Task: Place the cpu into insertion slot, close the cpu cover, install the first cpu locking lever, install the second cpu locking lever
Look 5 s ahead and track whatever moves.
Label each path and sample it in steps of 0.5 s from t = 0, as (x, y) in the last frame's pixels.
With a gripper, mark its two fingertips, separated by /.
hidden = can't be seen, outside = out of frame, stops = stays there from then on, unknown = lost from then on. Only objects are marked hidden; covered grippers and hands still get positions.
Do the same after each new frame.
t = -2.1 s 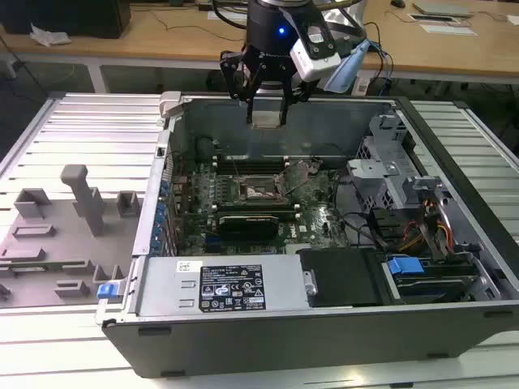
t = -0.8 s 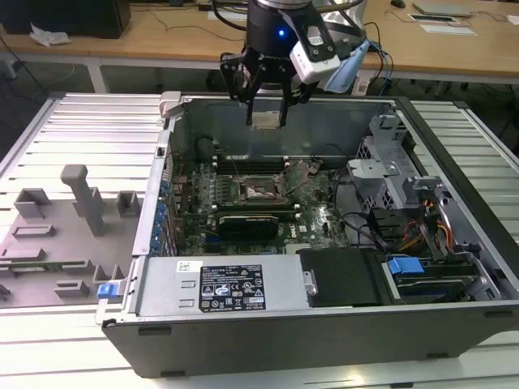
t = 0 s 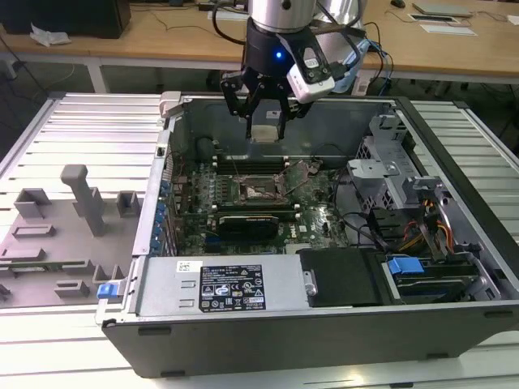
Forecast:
silver square CPU: (264, 133) (264, 136) (264, 139) (264, 142) (265, 144) (265, 144) (265, 145) (266, 146) stops
gripper: (278, 137)/(251, 136) (277, 143)/(250, 142) (277, 145)/(251, 143) (278, 146)/(252, 143) (279, 148)/(253, 142) (280, 149)/(255, 141) (280, 150)/(256, 141) (280, 152)/(258, 141) (280, 154)/(260, 141) (280, 156)/(262, 142) (280, 158)/(264, 143)

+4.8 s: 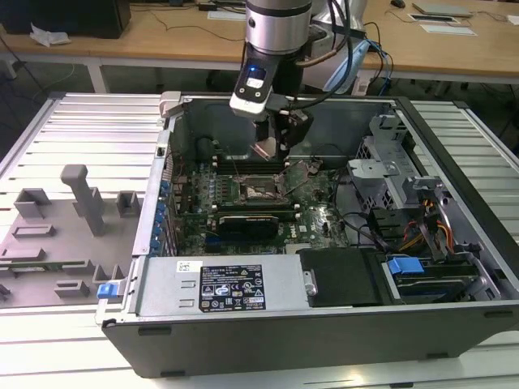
silver square CPU: (266, 149) (267, 151) (268, 153) (268, 154) (268, 157) (268, 160) (265, 163) (263, 166) (263, 168) (263, 170) (263, 172)
gripper: (280, 157)/(264, 142) (279, 159)/(266, 144) (278, 162)/(268, 146) (278, 164)/(269, 147) (276, 167)/(272, 150) (273, 171)/(270, 154) (269, 172)/(267, 155) (267, 176)/(265, 159) (267, 179)/(264, 162) (266, 183)/(263, 165) (266, 183)/(263, 166)

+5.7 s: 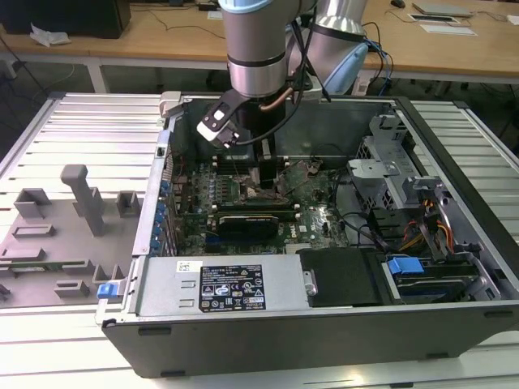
silver square CPU: (263, 176) (264, 181) (264, 184) (264, 185) (263, 185) stops
gripper: (267, 186)/(264, 169) (267, 190)/(264, 173) (266, 192)/(263, 175) (265, 193)/(262, 177) (264, 194)/(262, 177) (263, 195)/(261, 179) stops

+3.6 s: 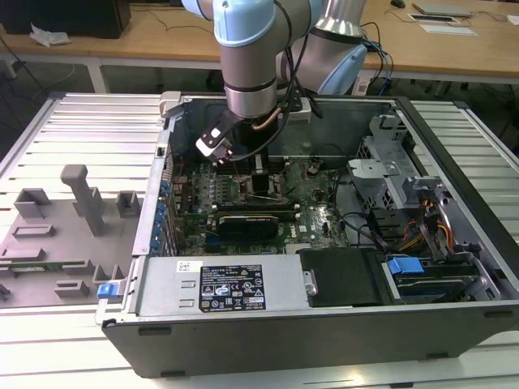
gripper: (262, 196)/(260, 180) (261, 197)/(260, 180) (262, 197)/(260, 180) (262, 198)/(260, 179) (262, 195)/(260, 176) (262, 193)/(260, 174) (262, 189)/(261, 180) (261, 184)/(261, 184) (259, 184)/(259, 184) (253, 184)/(253, 183) (258, 184)/(258, 183)

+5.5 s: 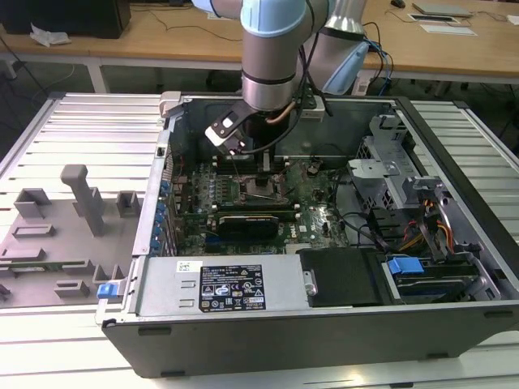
gripper: (262, 183)/(262, 183) (263, 170)/(263, 170) (263, 168)/(263, 168) (263, 168)/(263, 168) (263, 168)/(263, 168) (264, 166)/(264, 166) (265, 165)/(265, 165) (272, 165)/(272, 165) (284, 166)/(284, 165) (303, 166)/(303, 166) (312, 167)/(312, 167)

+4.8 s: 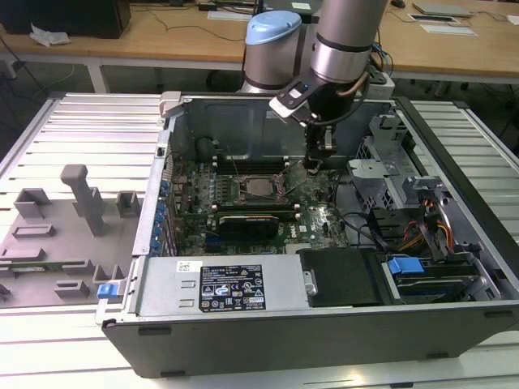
metal CPU cover frame: (293, 177) (292, 176) (291, 176) (291, 175) (290, 174) (288, 174) (285, 174) (283, 173) (280, 173) (274, 177) (266, 183)
gripper: (309, 167)/(309, 166) (315, 168)/(315, 168) (314, 171)/(314, 171) (314, 172)/(314, 172) (308, 171)/(308, 171) (306, 170)/(306, 170) (300, 170)/(300, 169) (293, 169)/(293, 169) (290, 169)/(290, 169) (287, 168)/(287, 168) (285, 168)/(285, 168)

